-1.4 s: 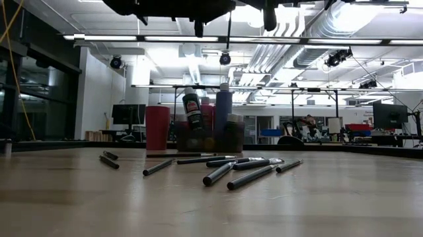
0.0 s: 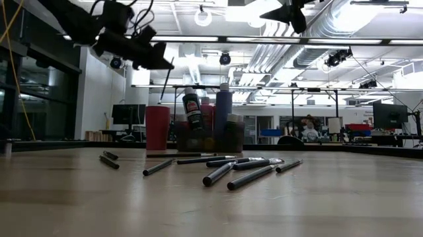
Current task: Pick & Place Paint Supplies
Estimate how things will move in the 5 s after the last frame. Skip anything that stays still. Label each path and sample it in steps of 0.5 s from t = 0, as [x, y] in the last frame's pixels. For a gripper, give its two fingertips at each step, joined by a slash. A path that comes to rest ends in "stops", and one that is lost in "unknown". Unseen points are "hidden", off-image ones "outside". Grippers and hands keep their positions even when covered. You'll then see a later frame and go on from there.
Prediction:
robot's left gripper: [174, 67]/[174, 67] [167, 80]/[168, 80] [165, 84]/[167, 84] [169, 70]/[171, 70] [173, 66]/[175, 66] stops
robot's right gripper: outside/[257, 16] [254, 5]/[261, 23] [257, 15]/[266, 33] [302, 40]/[323, 58] outside outside outside outside outside outside outside

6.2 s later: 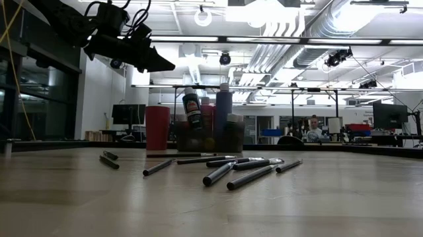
thin black paintbrush: hidden hidden hidden hidden hidden hidden hidden hidden [393, 122] [334, 91] [276, 60]
robot's left gripper: [174, 68]/[175, 67] [174, 69]/[175, 67] [173, 72]/[174, 70] [173, 72]/[174, 71] [173, 72]/[174, 71] [172, 74]/[173, 73] [172, 74]/[173, 73] [172, 74]/[173, 72] [174, 70]/[174, 68] [189, 48]/[188, 42] [213, 30]/[213, 15]
robot's right gripper: outside outside outside outside outside outside outside outside [359, 112]/[359, 112] [260, 46]/[260, 46] [240, 13]/[240, 13]

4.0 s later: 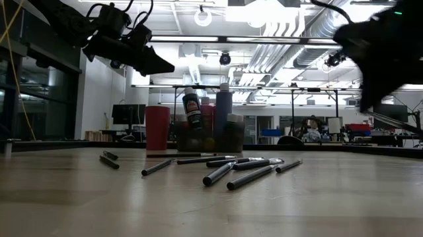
thin black paintbrush: [393, 122] [334, 91] [276, 60] [240, 40] [236, 43] [234, 43] [212, 55] [189, 66] [169, 78] [161, 88] hidden
robot's left gripper: [174, 70]/[174, 68] [189, 48]/[188, 42] [213, 30]/[213, 15] [230, 32]/[234, 20] [237, 31]/[240, 18] [238, 27]/[239, 23] [237, 27]/[237, 27] [201, 42]/[201, 42] [174, 68]/[174, 68] [166, 78]/[170, 77] [171, 75]/[175, 74]
robot's right gripper: [359, 112]/[359, 112] [260, 46]/[260, 46] [240, 13]/[240, 13] [240, 12]/[240, 12] [237, 18]/[237, 18] [234, 16]/[234, 16] [235, 11]/[236, 18] [252, 8]/[257, 23] [254, 12]/[259, 26] [255, 19]/[261, 33] [263, 42]/[273, 59]

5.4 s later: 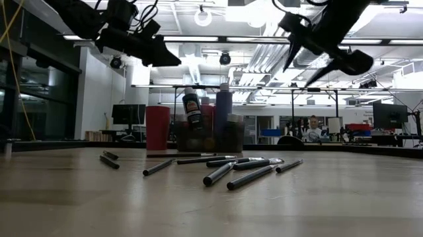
thin black paintbrush: [290, 166] [290, 166] [290, 166] [290, 166] [290, 166] [292, 166] [297, 166] [332, 166] [314, 151] [254, 66] [225, 32]
robot's left gripper: [179, 64]/[182, 63] [184, 57]/[184, 54] [184, 59]/[184, 56] [183, 61]/[183, 58] [183, 60]/[183, 57] [183, 60]/[182, 57] [183, 62]/[182, 58] [183, 62]/[182, 58] [183, 62]/[182, 58] [188, 45]/[186, 37] [204, 21]/[202, 12]
robot's right gripper: [282, 74]/[302, 87] [283, 117]/[311, 130] [284, 142]/[316, 152] [298, 134]/[330, 137] [289, 156]/[321, 159] [301, 163]/[323, 164] [310, 164]/[319, 164] [314, 165]/[315, 165] [300, 139]/[301, 139] [251, 54]/[251, 54] [226, 7]/[227, 7]

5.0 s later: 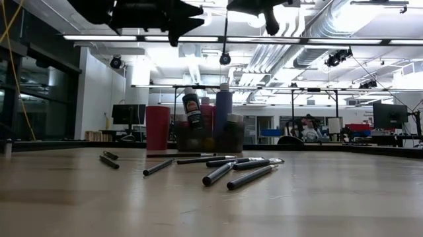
thin black paintbrush: [225, 32] [222, 29] [219, 30] [215, 35] [195, 55] [170, 78] [161, 90] hidden hidden hidden hidden
robot's left gripper: [204, 21]/[202, 12] [220, 19]/[220, 9] [228, 17]/[228, 13] [227, 23]/[227, 23] [203, 48]/[203, 48] [177, 70]/[177, 70] [169, 86]/[169, 85] [169, 85]/[172, 83] [175, 63]/[176, 59] [175, 57]/[175, 53] [175, 55]/[174, 51]
robot's right gripper: [226, 7]/[227, 7] outside outside outside/[223, 3] outside/[245, 10] [245, 2]/[250, 18] [245, 4]/[251, 19] [247, 14]/[256, 33] [256, 59]/[276, 75] [252, 115]/[281, 127] [269, 137]/[301, 146]

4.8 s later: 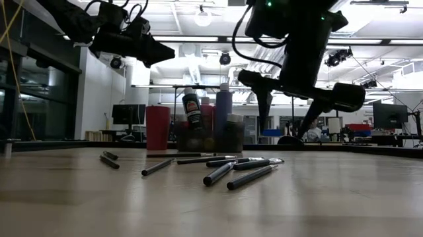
thick black flat paintbrush: [258, 164] [258, 164] [258, 164] [259, 164] [259, 164] [265, 164] [274, 164] [274, 152] [269, 122] [265, 92] [241, 55]
long black round paintbrush: [252, 177] [252, 177] [252, 177] [252, 177] [253, 177] [253, 177] [256, 177] [260, 177] [262, 177] [264, 178] [266, 178]
robot's left gripper: [175, 56]/[175, 52] [175, 55]/[174, 51] [175, 55]/[174, 52] [175, 57]/[174, 53] [174, 59]/[174, 55] [174, 59]/[174, 55] [174, 59]/[174, 55] [174, 60]/[173, 56] [174, 61]/[173, 56] [185, 53]/[183, 48] [197, 37]/[196, 27]
robot's right gripper: [263, 134]/[294, 143] [276, 148]/[311, 156] [272, 159]/[306, 166] [283, 167]/[316, 171] [291, 168]/[313, 171] [292, 169]/[305, 170] [300, 170]/[301, 170] [302, 162]/[302, 162] [289, 127]/[289, 127] [261, 74]/[261, 74] [235, 19]/[235, 19]

